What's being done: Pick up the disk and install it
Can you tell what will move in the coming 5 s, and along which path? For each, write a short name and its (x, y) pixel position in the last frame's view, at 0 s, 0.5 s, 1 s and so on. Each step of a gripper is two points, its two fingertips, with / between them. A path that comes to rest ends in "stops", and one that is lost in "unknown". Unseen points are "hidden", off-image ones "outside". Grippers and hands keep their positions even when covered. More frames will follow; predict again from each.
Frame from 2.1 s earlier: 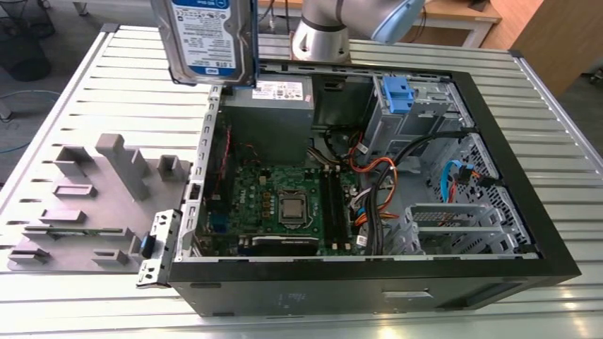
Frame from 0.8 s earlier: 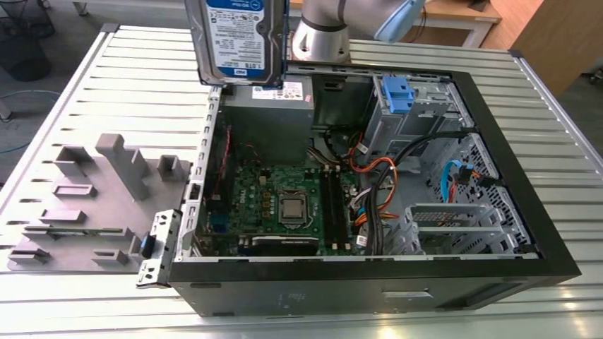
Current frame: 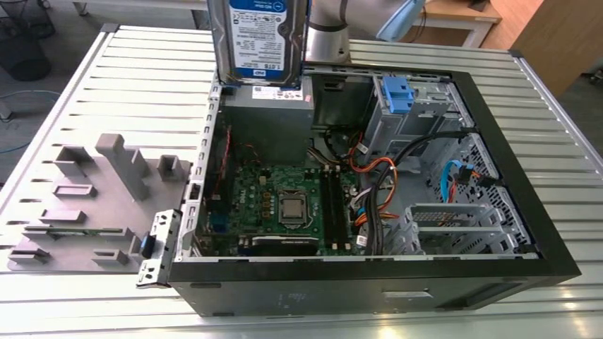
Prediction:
hard disk in blue caddy: (259, 20) (275, 21) (290, 22) (304, 22) (318, 23) (333, 24) (347, 25) (353, 26) (358, 27) stops
gripper: outside/(254, 1) outside/(270, 1) outside/(286, 2) outside/(302, 2) outside/(317, 2) outside/(333, 3) outside/(348, 3) outside/(359, 4) outside/(360, 4) outside/(361, 4) outside/(366, 5)

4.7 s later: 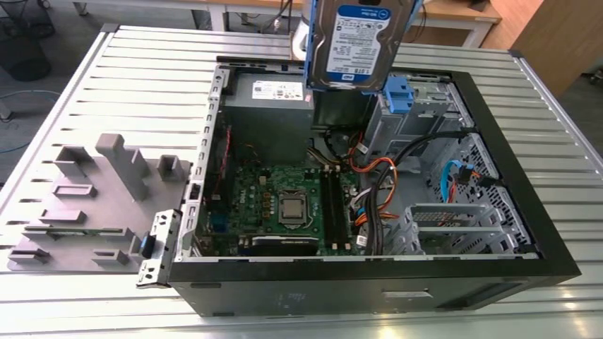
hard disk in blue caddy: (360, 27) (362, 29) (364, 31) (364, 32) (364, 33) (365, 36) (366, 39) (367, 43) (368, 47) (369, 52) (371, 56)
gripper: outside/(362, 4) outside/(366, 6) outside/(366, 8) outside/(366, 9) outside/(367, 10) (365, 1)/(368, 13) (366, 4)/(369, 17) (368, 8)/(371, 21) (369, 12)/(372, 26) (371, 17)/(374, 30) (372, 21)/(376, 35)

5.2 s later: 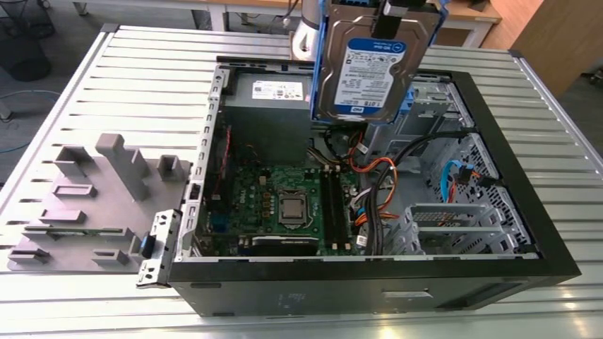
hard disk in blue caddy: (371, 58) (373, 63) (374, 66) (374, 68) (375, 69) (375, 71) (377, 78) (380, 85) (384, 95) (387, 106) (391, 120)
gripper: (373, 23)/(376, 37) (375, 27)/(378, 42) (376, 30)/(380, 46) (376, 31)/(380, 47) (376, 31)/(380, 47) (377, 34)/(381, 50) (380, 40)/(384, 57) (382, 47)/(387, 64) (386, 56)/(390, 74) (390, 67)/(394, 86) (394, 80)/(400, 101)

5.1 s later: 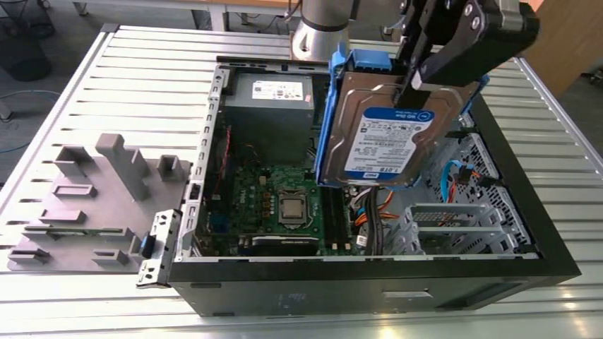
hard disk in blue caddy: (392, 122) (395, 136) (400, 141) (406, 143) (422, 144) (437, 145) (450, 146) (457, 146) (468, 146) (486, 147) (502, 148)
gripper: (395, 83)/(401, 105) (399, 96)/(405, 119) (401, 104)/(407, 127) (411, 105)/(418, 129) (428, 107)/(436, 130) (445, 108)/(454, 131) (459, 108)/(468, 131) (460, 108)/(469, 131) (478, 108)/(489, 131) (500, 108)/(512, 131) (516, 108)/(529, 131)

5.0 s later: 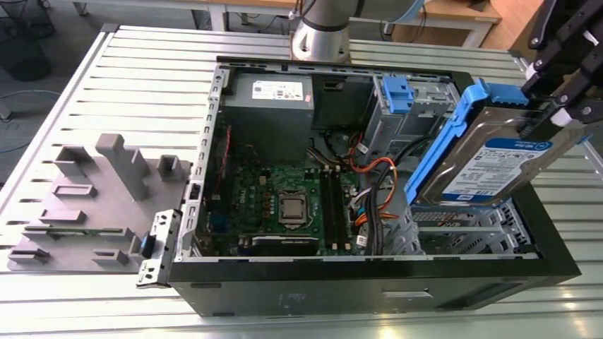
hard disk in blue caddy: (502, 148) (509, 150) (513, 152) (513, 154) (512, 157) (510, 161) (508, 165) (507, 169) (505, 171) (503, 173) (500, 177)
gripper: (516, 108)/(529, 131) (526, 109)/(540, 132) (528, 115)/(542, 137) (529, 115)/(542, 138) (525, 120)/(538, 142) (522, 125)/(534, 148) (524, 129)/(536, 151) (522, 132)/(534, 154) (520, 135)/(532, 157) (518, 138)/(530, 160) (516, 140)/(528, 162)

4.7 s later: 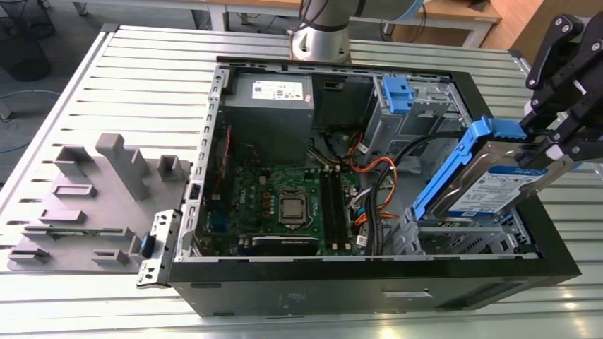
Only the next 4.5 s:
hard disk in blue caddy: (502, 174) (499, 178) (496, 183) (491, 187) (487, 192) (482, 197) (479, 200) (477, 203) (474, 206) (471, 209)
gripper: (518, 138)/(530, 160) (515, 142)/(527, 163) (510, 148)/(521, 169) (505, 154)/(516, 175) (500, 160)/(510, 181) (496, 166)/(505, 186) (492, 170)/(501, 191) (491, 171)/(500, 192) (487, 176)/(496, 197) (483, 181)/(491, 201)

